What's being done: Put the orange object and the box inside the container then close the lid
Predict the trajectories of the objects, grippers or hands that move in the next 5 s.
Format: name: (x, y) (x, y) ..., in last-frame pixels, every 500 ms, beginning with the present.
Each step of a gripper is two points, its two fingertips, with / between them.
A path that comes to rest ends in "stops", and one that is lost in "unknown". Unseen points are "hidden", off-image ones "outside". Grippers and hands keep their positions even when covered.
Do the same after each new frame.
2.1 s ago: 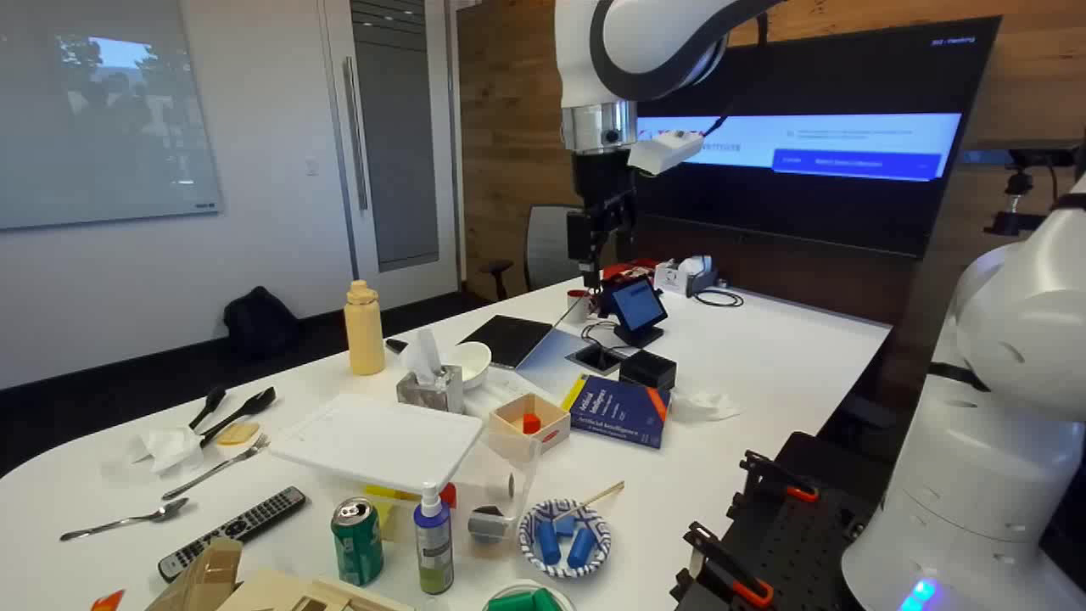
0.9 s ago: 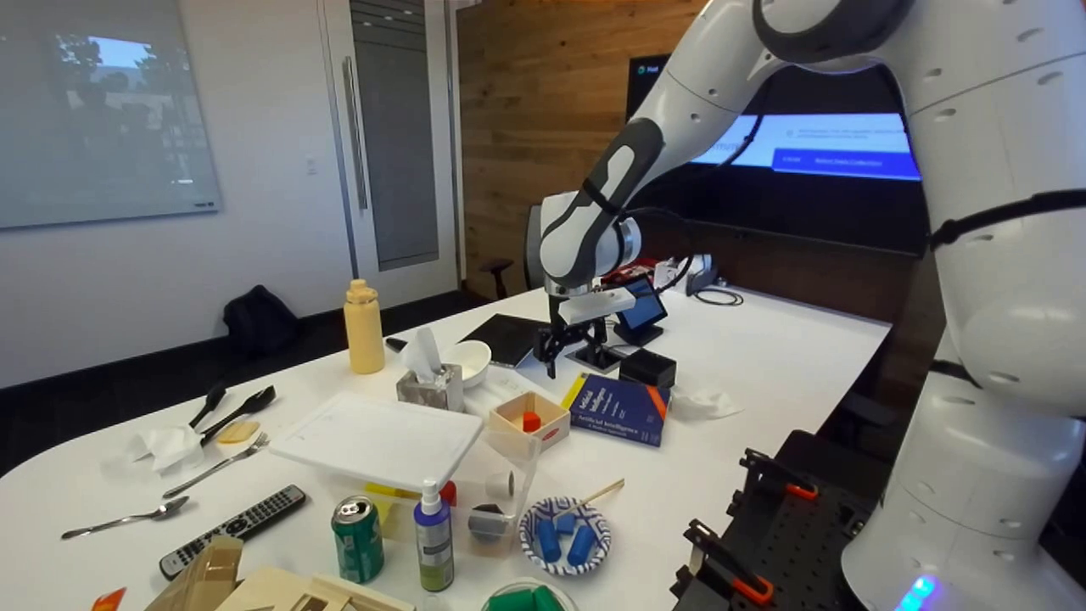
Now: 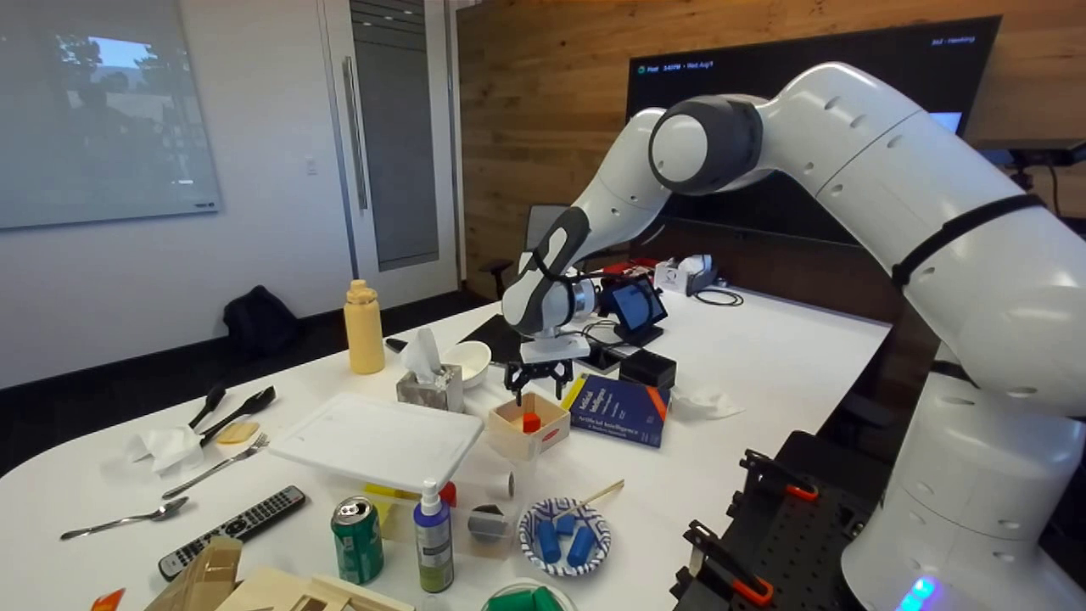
orange block: (531, 424) (531, 424) (531, 424) (531, 423) (521, 409) (511, 395) (500, 427) (497, 469) (494, 493) (485, 499) (485, 499)
gripper: (557, 398)/(521, 404) (555, 410)/(518, 414) (552, 418)/(515, 422) (539, 424)/(520, 426) (536, 420)/(521, 421) (521, 393)/(505, 394) (508, 428)/(488, 432) (505, 462)/(484, 466) (508, 454)/(476, 459) (538, 432)/(490, 435) (576, 414)/(534, 410)

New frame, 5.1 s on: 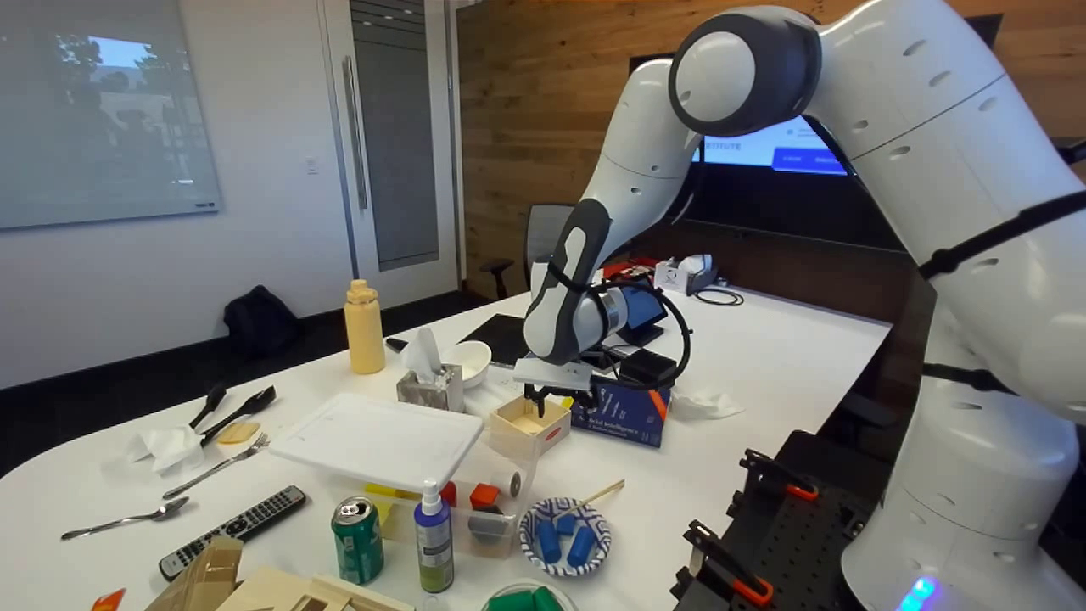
small wooden box: (529, 429) (528, 430) (527, 431) (525, 430) (523, 429) (523, 413) (532, 403) (527, 414) (520, 444) (497, 465) (495, 469)
gripper: (584, 420)/(543, 415) (581, 435)/(544, 426) (572, 439)/(536, 428) (562, 448)/(543, 442) (553, 438)/(551, 437) (557, 421)/(554, 421) (575, 398)/(572, 399) (568, 397)/(565, 399) (561, 426)/(558, 428) (538, 442)/(535, 444) (525, 455)/(522, 457)

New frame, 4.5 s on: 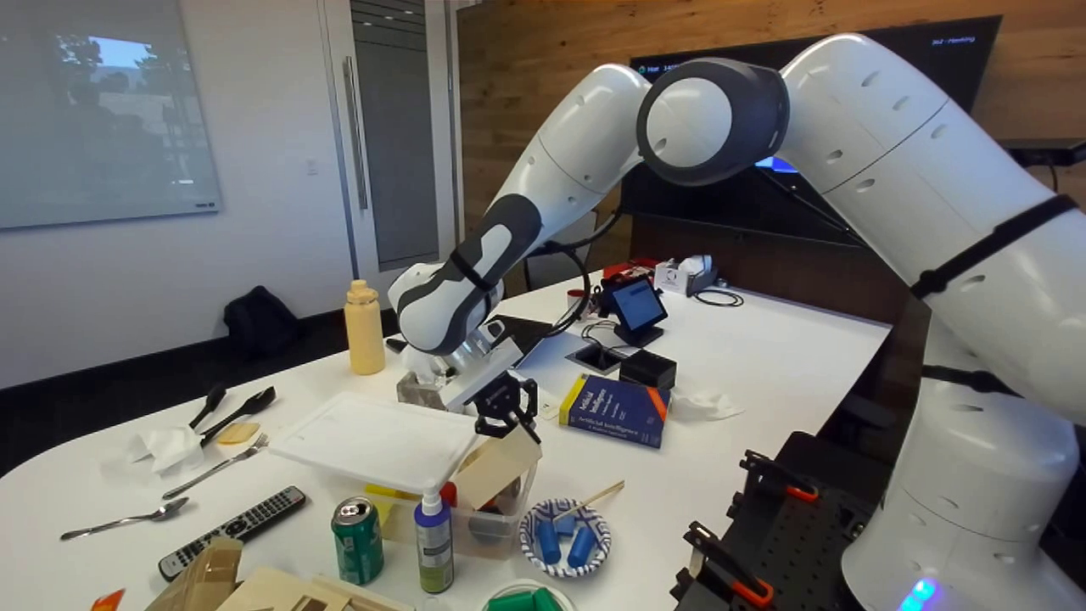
orange block: (485, 499) hidden hidden hidden hidden (528, 514) stops
small wooden box: (495, 467) (495, 470) (494, 473) (494, 476) (491, 483) stops
clear plastic container: (434, 484) (437, 483) (439, 483) (441, 482) (447, 488) (452, 493) stops
patterned paper bowl with blue blocks: (563, 536) (567, 536) (570, 536) (574, 537) (578, 539) (583, 541) stops
gripper: (537, 443)/(534, 445) (524, 455)/(521, 458) (523, 455)/(520, 457) (536, 458)/(516, 467) (540, 472)/(497, 485) (543, 488)/(496, 497) (551, 469)/(503, 480) (555, 453)/(505, 461) (531, 448)/(482, 443) (516, 456)/(469, 442) (499, 460)/(456, 440)

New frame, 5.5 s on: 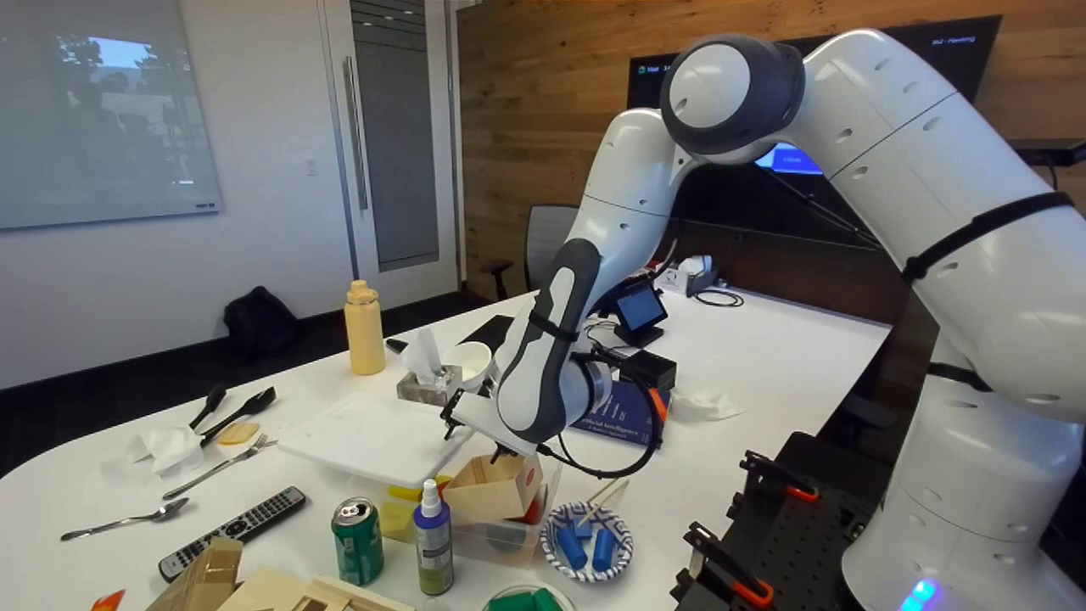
white plastic lid: (378, 436) (378, 435) (379, 440) (385, 444) (416, 453) (442, 461) (455, 463) (462, 462) stops
gripper: (492, 456)/(450, 435) (480, 464)/(446, 447) (466, 458)/(451, 450) (459, 454)/(459, 454) (487, 457)/(487, 457) (523, 466)/(523, 466) (542, 476)/(536, 473) (562, 479)/(527, 467) (572, 472)/(524, 459) (567, 442)/(518, 437) (531, 446)/(481, 445)

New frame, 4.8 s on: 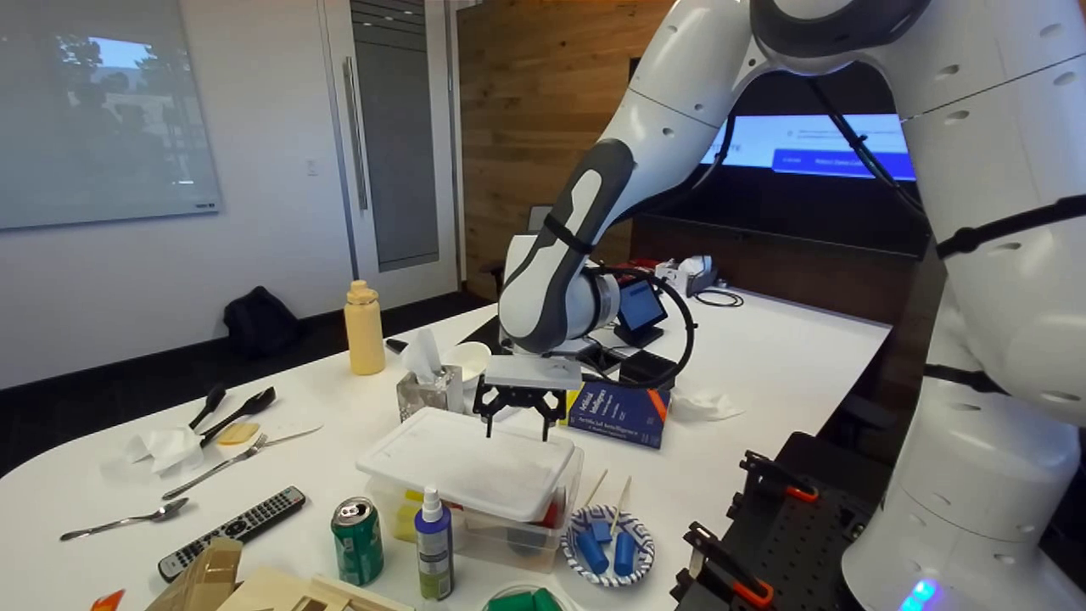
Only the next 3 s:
gripper: (543, 436)/(492, 433) (522, 457)/(472, 457) (525, 467)/(475, 475) (541, 468)/(492, 484) (544, 463)/(495, 481) (541, 458)/(493, 475) (545, 402)/(497, 414)

